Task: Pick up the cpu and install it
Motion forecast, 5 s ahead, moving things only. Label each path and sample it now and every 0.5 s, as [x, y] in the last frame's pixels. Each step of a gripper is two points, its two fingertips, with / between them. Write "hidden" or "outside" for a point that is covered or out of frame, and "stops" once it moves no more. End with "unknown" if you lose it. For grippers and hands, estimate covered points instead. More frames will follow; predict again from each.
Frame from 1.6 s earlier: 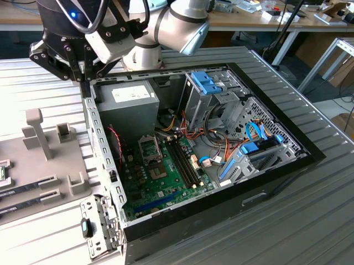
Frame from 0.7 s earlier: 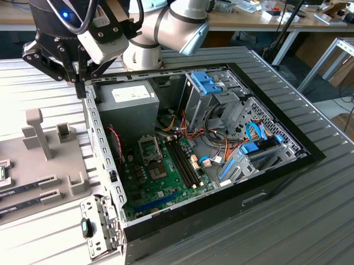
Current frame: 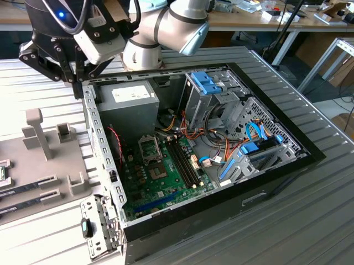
gripper: [79, 94]/[79, 94] [77, 94]/[77, 94] [77, 94]/[76, 94] [76, 94]/[75, 94] [75, 95]/[74, 95] [71, 95]/[71, 95] [68, 95]/[68, 95] [67, 96]/[67, 96] [66, 96]/[65, 96] [64, 96]/[64, 96] [62, 96]/[61, 96]

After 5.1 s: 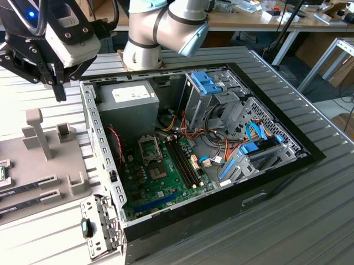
gripper: [61, 96]/[61, 96] [59, 97]/[59, 97] [57, 97]/[57, 97] [56, 97]/[56, 97] [55, 97]/[54, 97] [53, 97]/[52, 97] [51, 98]/[51, 98] [50, 98]/[50, 98] [48, 98]/[48, 98] [46, 98]/[46, 98] [45, 98]/[45, 98]

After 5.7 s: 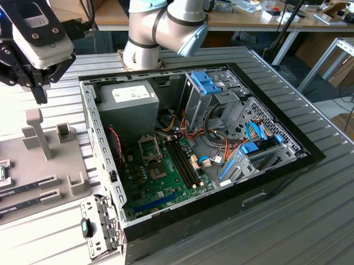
gripper: [42, 99]/[42, 99] [41, 99]/[40, 99] [39, 99]/[39, 99] [38, 99]/[37, 99] [37, 100]/[36, 100] [36, 100]/[35, 100] [34, 100]/[34, 100] [31, 102]/[31, 102] [27, 102]/[27, 102] [25, 103]/[25, 103] [23, 103]/[23, 103]

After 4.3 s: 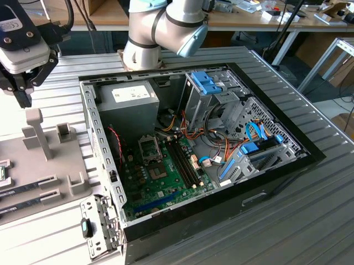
gripper: [26, 103]/[26, 103] [24, 103]/[24, 103] [22, 104]/[21, 104] [20, 104]/[19, 104] [18, 105]/[18, 105] [16, 105]/[16, 105] [14, 106]/[14, 106] [12, 106]/[12, 106] [11, 107]/[10, 107] stops

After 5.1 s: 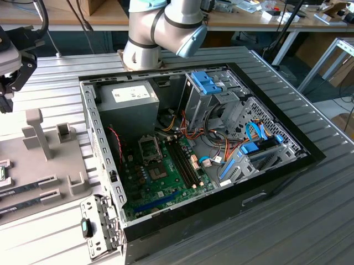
gripper: [8, 107]/[7, 108] [6, 108]/[6, 108] [5, 108]/[4, 108] [3, 109]/[2, 109] [2, 109]/[1, 109] [0, 110]/[0, 110] outside outside stops

